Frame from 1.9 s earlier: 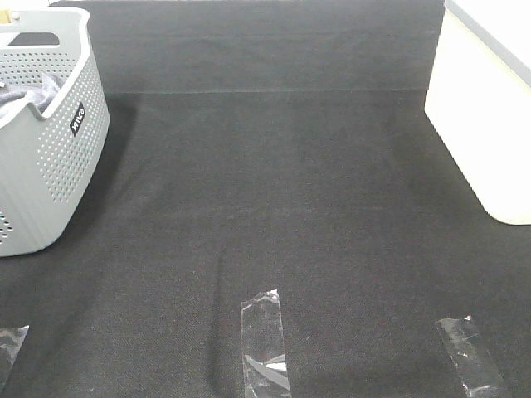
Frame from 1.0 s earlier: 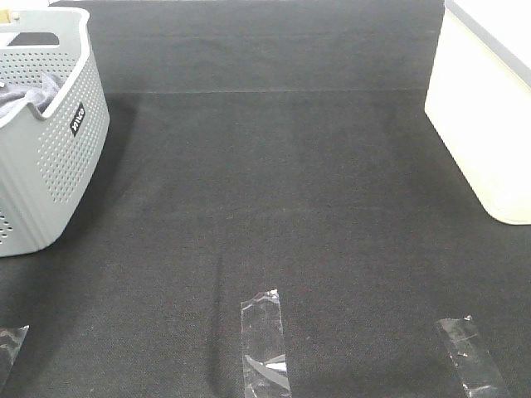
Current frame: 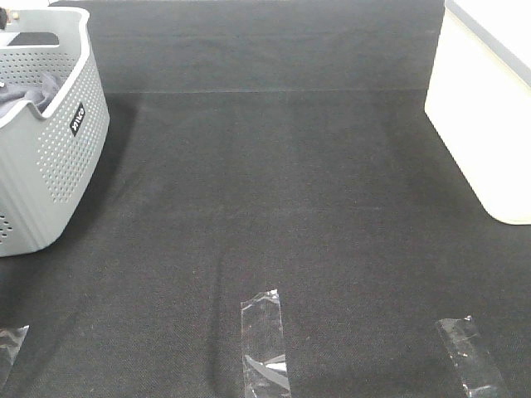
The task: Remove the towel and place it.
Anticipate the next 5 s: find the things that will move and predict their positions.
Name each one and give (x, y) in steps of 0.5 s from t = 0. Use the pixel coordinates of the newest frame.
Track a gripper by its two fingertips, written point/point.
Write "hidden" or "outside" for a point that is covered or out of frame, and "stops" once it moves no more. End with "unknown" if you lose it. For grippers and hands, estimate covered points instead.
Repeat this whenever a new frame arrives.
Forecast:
grey-purple towel: (22, 98) (22, 98) (22, 98) (22, 98) (22, 98) (31, 71) (45, 49) (76, 46) (122, 64) (169, 85) (191, 86)
right gripper: outside outside outside outside outside outside outside outside outside (444, 249)/(447, 236) (330, 190)/(335, 178)

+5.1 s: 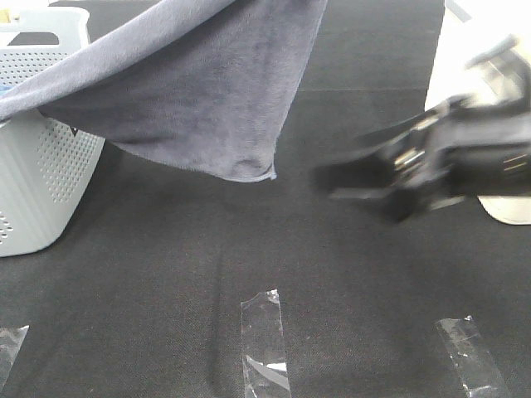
grey-purple towel: (194, 86) (203, 85) (203, 84) (202, 83) (202, 84) (202, 86) (204, 96) (211, 92) (238, 68) (213, 54) (242, 74)
right gripper: (315, 182)/(320, 171) (272, 188)/(277, 176) (275, 176)/(278, 166) (278, 166)/(280, 158) (267, 167)/(270, 159) (254, 168)/(256, 162) (265, 169)/(265, 162) (295, 142)/(295, 136) (381, 71)/(380, 64) (439, 30)/(437, 23) outside

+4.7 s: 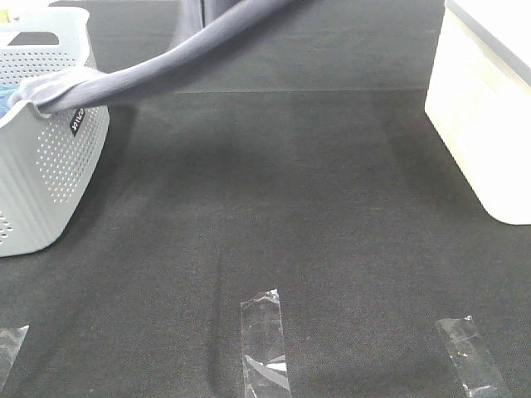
grey-purple towel: (170, 53) (305, 93) (329, 111) (315, 102) (301, 66) (295, 58) (297, 68) (291, 98) (286, 134) (286, 184) (288, 236)
left gripper: outside outside outside outside outside outside outside outside (118, 126)/(126, 126) (95, 216)/(105, 216) outside
right gripper: outside outside outside outside outside outside outside outside (422, 113)/(429, 114) (460, 213)/(468, 216) (490, 296)/(498, 301)

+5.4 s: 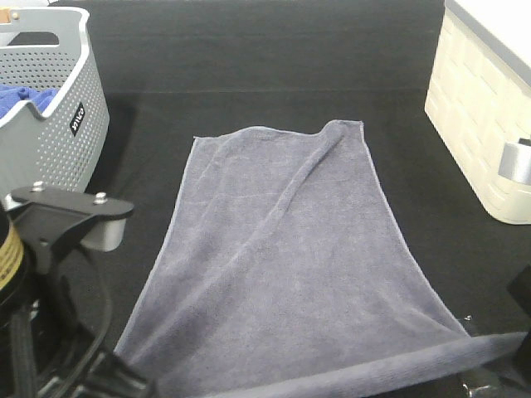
left gripper: outside outside outside (46, 242)/(114, 248) (51, 111)/(128, 114) (105, 97)/(166, 102) (159, 101)/(203, 103) (165, 123)/(204, 121) (173, 135)/(204, 134) (181, 140)/(203, 141) (180, 130)/(195, 130)
right gripper: (514, 363)/(521, 370) (498, 366)/(517, 388) (495, 334)/(514, 354) (486, 223)/(506, 236) (428, 105)/(470, 104) (387, 93)/(421, 89) (361, 107)/(389, 103) (356, 113)/(385, 109) (356, 114)/(385, 109) (354, 114)/(384, 110) (347, 119)/(378, 113)

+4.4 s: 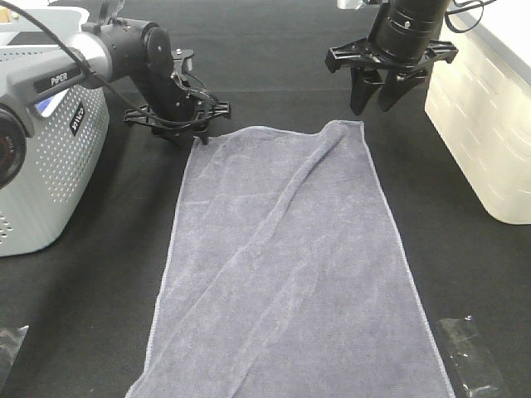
grey-purple towel: (290, 278) (286, 276) (283, 274) (282, 273) (282, 273) (283, 267) (284, 256) (285, 244) (285, 243) (285, 250) (285, 257)
left gripper: (181, 143)/(205, 143) (180, 132)/(197, 132) (179, 121)/(188, 121) (179, 117)/(185, 117) (179, 116)/(185, 116) (181, 108)/(187, 107) (186, 89)/(192, 89) (191, 71)/(197, 70) (193, 76)/(199, 76) (190, 97)/(197, 96) (186, 107)/(199, 103)
right gripper: (356, 114)/(385, 109) (349, 118)/(379, 113) (341, 122)/(373, 116) (340, 129)/(364, 124) (342, 139)/(354, 137) (344, 129)/(350, 128) (346, 96)/(352, 95) (349, 62)/(354, 62) (345, 69)/(350, 68) (335, 92)/(341, 91) (328, 99)/(339, 97)

